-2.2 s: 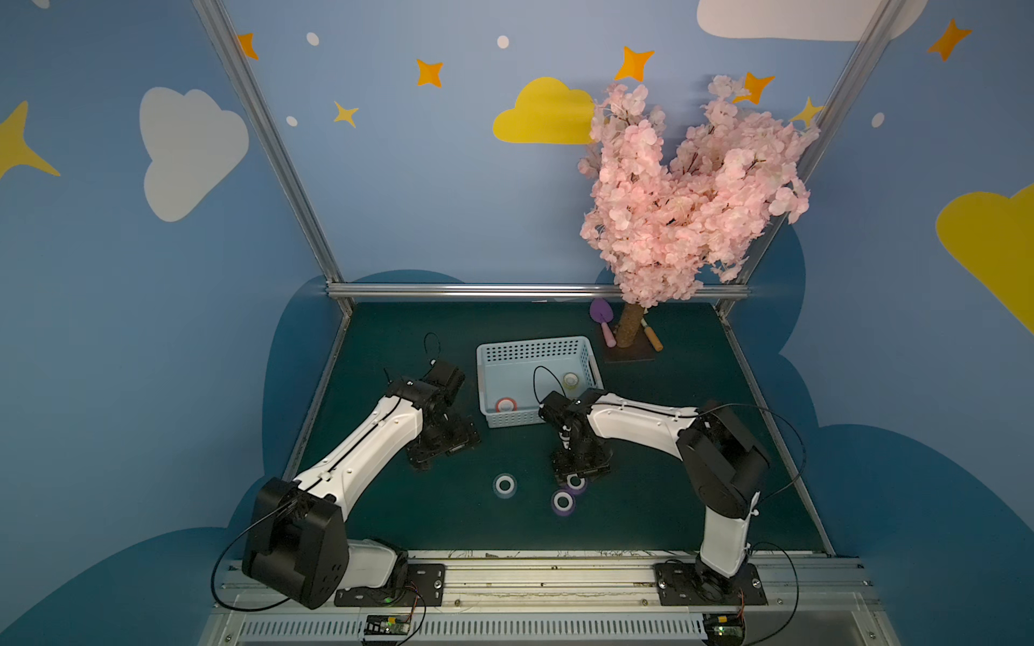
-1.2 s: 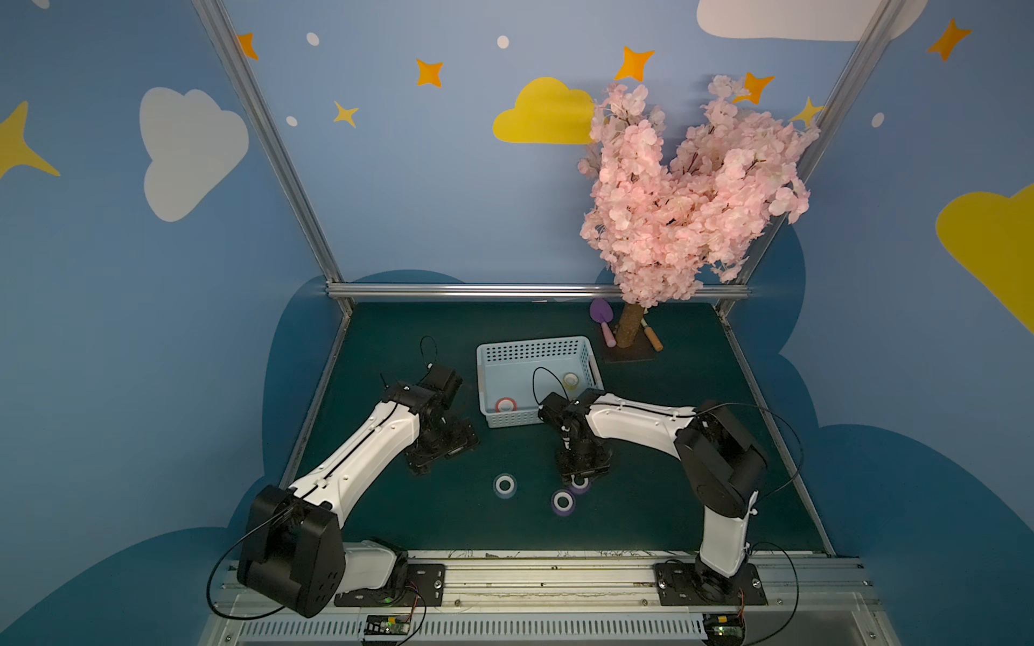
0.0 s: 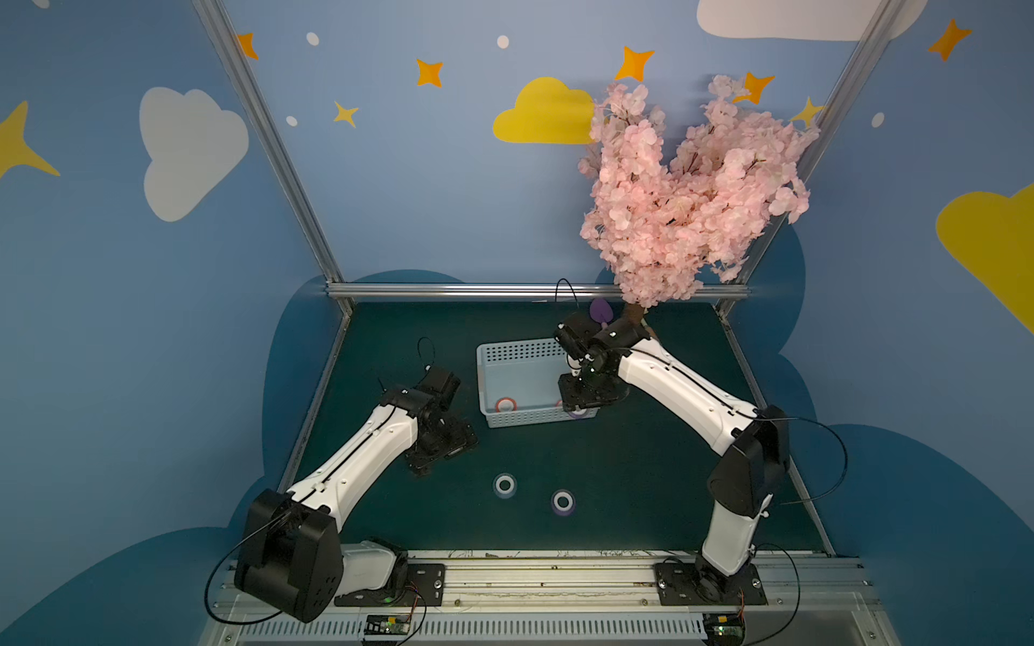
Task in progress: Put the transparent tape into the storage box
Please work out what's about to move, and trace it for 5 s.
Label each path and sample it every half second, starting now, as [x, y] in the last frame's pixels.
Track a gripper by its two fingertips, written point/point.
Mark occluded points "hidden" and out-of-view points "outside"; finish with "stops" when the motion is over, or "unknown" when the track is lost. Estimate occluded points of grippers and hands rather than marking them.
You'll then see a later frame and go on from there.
purple tape roll: [577, 409] [553, 396] [542, 397] stops
left gripper: [423, 475]/[472, 447] [423, 475]/[472, 449] [423, 475]/[473, 452] [423, 474]/[475, 454] [437, 475]/[489, 463] [464, 477]/[517, 475] [479, 481]/[529, 482] [485, 483]/[526, 487] [491, 484]/[519, 488] stops
right gripper: [567, 409]/[591, 404] [543, 397]/[565, 392] [534, 399]/[556, 394] [532, 399]/[562, 394] [548, 389]/[591, 387] [589, 413]/[638, 411] [610, 438]/[661, 437] stops

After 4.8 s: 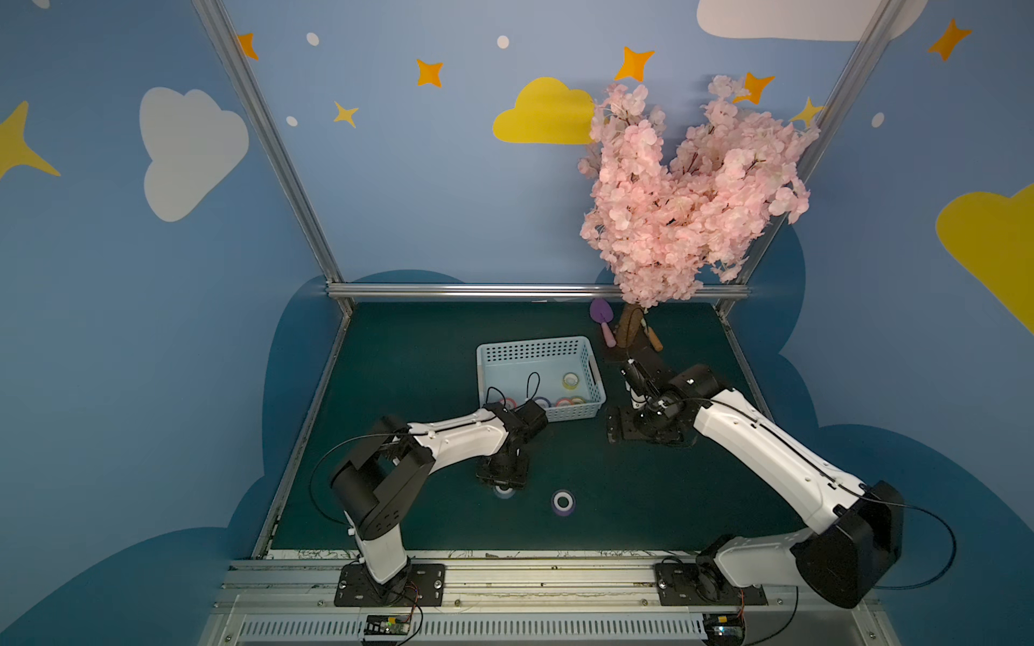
blue tape roll: [504, 486] [496, 484] [491, 447] [503, 409] [551, 387] stops
left gripper: [493, 484]/[515, 488] [485, 483]/[507, 486] [480, 446]/[502, 447] [491, 407]/[514, 409] [497, 375]/[523, 375] [496, 371]/[522, 371] [478, 378]/[517, 375] [439, 413]/[487, 402] [413, 452]/[465, 431] [412, 460]/[464, 439] [412, 466]/[464, 440]
right gripper: [611, 441]/[662, 441] [611, 441]/[662, 441] [609, 441]/[661, 441] [608, 438]/[659, 438] [607, 435]/[659, 433] [607, 432]/[658, 429] [581, 454]/[627, 440] [549, 489]/[592, 473] [540, 506]/[580, 489] [544, 509]/[580, 494] [548, 510]/[578, 497]

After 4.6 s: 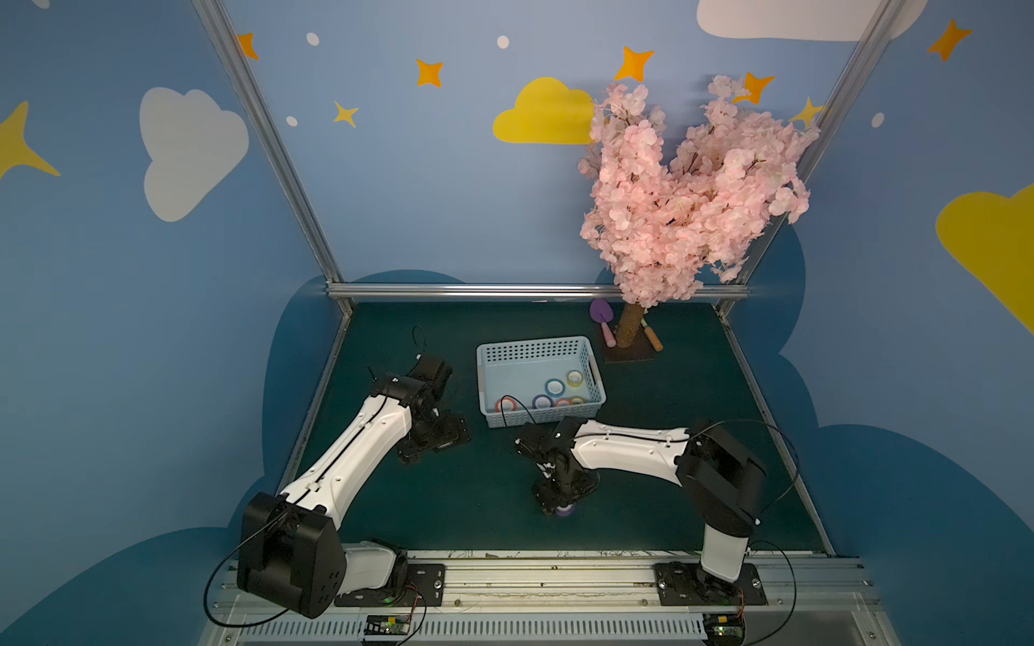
purple tape roll: [562, 502] [563, 503] [564, 504] [555, 464] [544, 414] [531, 391] [518, 386] [504, 381] stops
left gripper: [412, 462]/[464, 441] [412, 467]/[464, 440] [412, 472]/[464, 439] [414, 473]/[464, 439] [416, 473]/[465, 438] [417, 473]/[466, 439] [417, 473]/[467, 442] [417, 473]/[469, 444] [417, 474]/[469, 446] [421, 466]/[466, 443] [432, 453]/[461, 444]
right gripper: [545, 510]/[580, 496] [550, 510]/[578, 497] [555, 510]/[576, 499] [547, 470]/[566, 460] [536, 419]/[555, 411] [523, 396]/[543, 388] [510, 391]/[529, 383] [496, 386]/[515, 378] [493, 388]/[518, 378] [501, 374]/[526, 367] [534, 366]/[552, 368]

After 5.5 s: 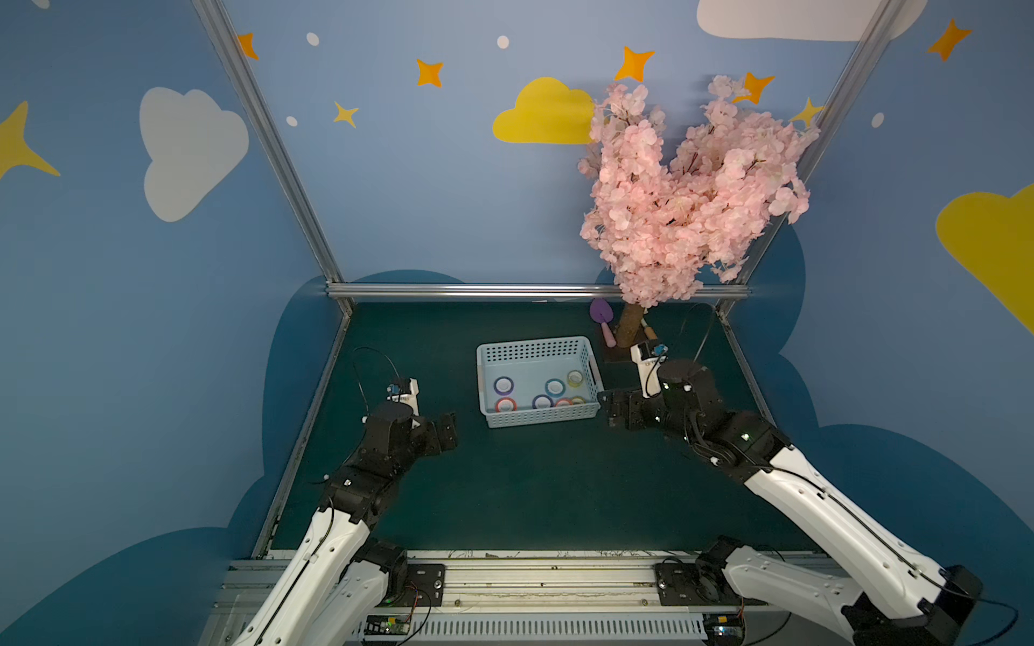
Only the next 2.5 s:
left gripper: [439, 449]/[457, 443] [422, 425]/[430, 422] [427, 418]/[433, 399] [444, 430]/[449, 407] stops
right gripper: [599, 404]/[612, 423] [646, 426]/[648, 447] [664, 417]/[659, 439] [666, 409]/[664, 430] [658, 404]/[658, 425] [651, 399]/[651, 420]

